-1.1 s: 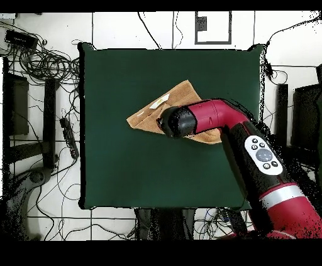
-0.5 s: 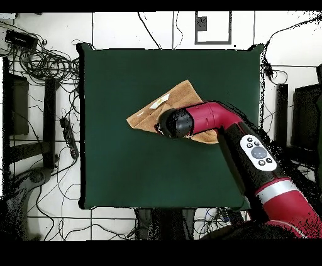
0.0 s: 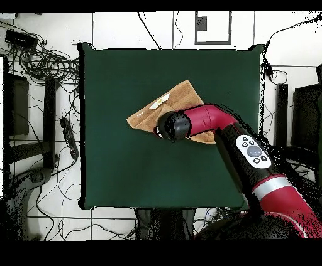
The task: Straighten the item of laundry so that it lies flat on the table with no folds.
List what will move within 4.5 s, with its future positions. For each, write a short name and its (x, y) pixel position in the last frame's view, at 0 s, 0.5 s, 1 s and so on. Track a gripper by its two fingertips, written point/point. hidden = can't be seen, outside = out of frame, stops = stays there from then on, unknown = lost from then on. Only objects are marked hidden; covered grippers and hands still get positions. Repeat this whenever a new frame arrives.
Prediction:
gripper: (161, 129)/(168, 123) (162, 130)/(169, 123) (162, 130)/(169, 123) (162, 129)/(169, 123) (162, 129)/(169, 123) (163, 128)/(169, 123) (168, 124)/(168, 124) (169, 123)/(169, 123) (173, 117)/(173, 117) (178, 115)/(178, 115)

